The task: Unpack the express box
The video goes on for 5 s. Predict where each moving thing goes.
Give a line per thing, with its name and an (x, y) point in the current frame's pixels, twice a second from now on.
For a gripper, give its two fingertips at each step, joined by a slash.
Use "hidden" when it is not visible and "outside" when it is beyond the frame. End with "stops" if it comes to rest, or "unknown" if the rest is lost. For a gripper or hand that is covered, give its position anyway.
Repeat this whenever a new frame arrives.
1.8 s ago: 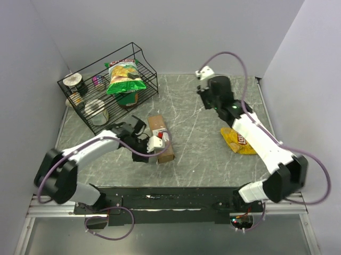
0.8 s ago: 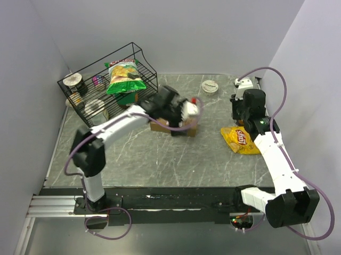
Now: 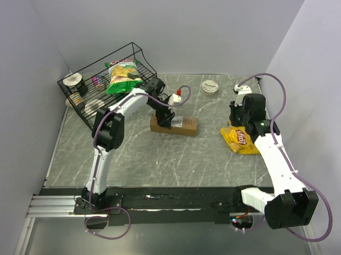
brown cardboard express box: (174, 125) (169, 133) (164, 138) (164, 138) (164, 138) (165, 138) (165, 138) (165, 138) (166, 139) (168, 140) (170, 141)
yellow utility knife: (231, 118) (222, 118) (196, 113) (184, 113) (183, 112) (183, 114) (183, 115) (183, 116) (184, 117) hidden hidden
robot's left gripper: (171, 116)/(171, 129) (160, 127)/(166, 139) (155, 134)/(163, 145) (155, 134)/(163, 145) (155, 134)/(163, 145) (156, 134)/(163, 145) (156, 135)/(164, 145) (156, 135)/(164, 145) (158, 136)/(165, 145) (160, 136)/(167, 146) (162, 137)/(168, 147)
robot's right gripper: (231, 117)/(233, 117) (220, 115)/(222, 114) (196, 109)/(197, 108) (184, 108)/(185, 107) (182, 109)/(184, 108) (182, 111)/(183, 110) (181, 112)/(183, 111) (181, 114)/(183, 112) (183, 116)/(185, 115) (186, 118)/(188, 117) (188, 118)/(190, 117)

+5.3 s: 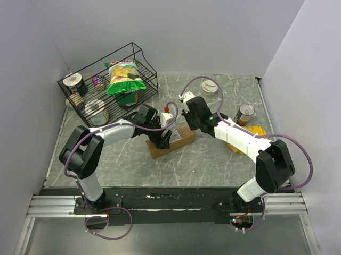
yellow utility knife: hidden hidden hidden (211, 139) hidden (213, 147) stops
robot's left gripper: (163, 138)/(169, 148) (164, 139)/(170, 148) (166, 139)/(173, 148) (161, 138)/(168, 148) (160, 129)/(167, 139) (152, 101)/(163, 110) (163, 102)/(172, 111) (139, 104)/(151, 115) (134, 140)/(143, 147) (138, 135)/(146, 142) (139, 131)/(148, 138)
robot's right gripper: (190, 123)/(192, 122) (192, 126)/(194, 125) (195, 116)/(197, 115) (207, 130)/(208, 128) (203, 149)/(207, 133) (198, 138)/(207, 120) (197, 120)/(211, 107) (192, 121)/(206, 108) (185, 134)/(194, 123) (185, 142)/(190, 135) (188, 148)/(190, 143)

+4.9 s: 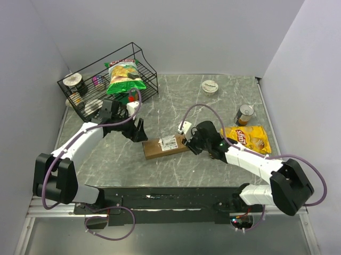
brown cardboard express box: (167, 146) (169, 149) (175, 160) stops
robot's left gripper: (139, 132)/(148, 139) (142, 132)/(150, 140) (144, 136)/(151, 146) (160, 137)/(166, 151) (159, 140)/(166, 154) (158, 144)/(164, 158) (150, 141)/(157, 154) (150, 146)/(157, 157) (161, 148)/(168, 157) (161, 151)/(168, 158) (162, 152)/(169, 159)
robot's right gripper: (187, 148)/(190, 143) (191, 149)/(192, 145) (206, 162)/(207, 159) (204, 152)/(205, 150) (199, 132)/(202, 130) (200, 148)/(208, 136) (196, 156)/(200, 141) (191, 158)/(192, 142) (192, 170)/(191, 155) (187, 174)/(184, 160) (186, 175)/(183, 163)

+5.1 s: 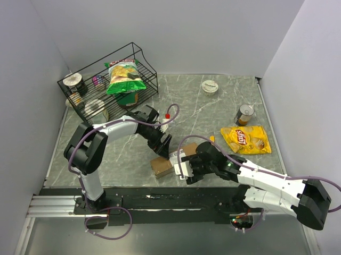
robot's left gripper: (162, 152)/(169, 159) (163, 152)/(169, 159) (164, 152)/(170, 159) (164, 153)/(170, 159) (164, 153)/(171, 159) (165, 153)/(171, 159) (166, 154)/(171, 159) (169, 156)/(173, 159) stops
robot's right gripper: (186, 175)/(183, 163) (189, 175)/(186, 163) (189, 172)/(188, 160) (190, 172)/(188, 161) (190, 172)/(189, 163) (189, 172)/(188, 163) (186, 166)/(186, 166) (188, 172)/(188, 172) (190, 175)/(189, 170) (188, 176)/(187, 168) (183, 176)/(183, 173)

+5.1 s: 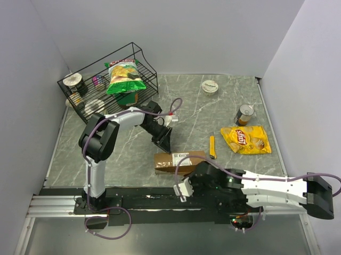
brown cardboard express box: (180, 163) (177, 158) (177, 157) (178, 158) (180, 158) (180, 159) (180, 159) (179, 158) (180, 157) (181, 156) (180, 152)
pale green oblong case: hidden (176, 157) (175, 158) (175, 158) (175, 158) (175, 159) (175, 159) (175, 159) (177, 157) (178, 156) (177, 150)
robot's left gripper: (168, 152)/(170, 153) (161, 147)/(163, 148) (161, 117)/(168, 128) (152, 133)/(160, 146) (152, 142)/(159, 157) (156, 144)/(162, 160) (154, 149)/(158, 166) (155, 151)/(160, 162) (157, 150)/(162, 155) (160, 155)/(163, 158) (159, 155)/(162, 157)
robot's right gripper: (184, 179)/(184, 177) (192, 188)/(190, 185) (191, 164)/(191, 157) (183, 150)/(183, 143) (187, 144)/(191, 137) (189, 150)/(193, 143) (190, 154)/(193, 147) (192, 156)/(195, 148) (191, 160)/(192, 152) (183, 158)/(182, 151) (180, 154)/(178, 146)

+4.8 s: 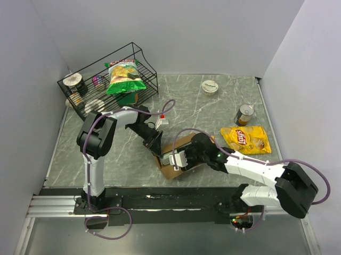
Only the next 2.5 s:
brown cardboard express box: (182, 155) (179, 150) (181, 152) (180, 150) (174, 147) (165, 139)
pale green oblong case: (178, 155) (179, 146) (184, 139) (193, 116) (209, 123) (199, 134)
robot's left gripper: (159, 155)/(162, 157) (158, 155)/(161, 156) (158, 153)/(162, 154) (156, 152)/(160, 155) (149, 152)/(155, 155) (146, 148)/(152, 153)
robot's right gripper: (182, 159)/(180, 150) (177, 145)/(177, 145) (192, 151)/(192, 151) (199, 107)/(199, 107) (213, 123)/(213, 123) (201, 123)/(210, 121)

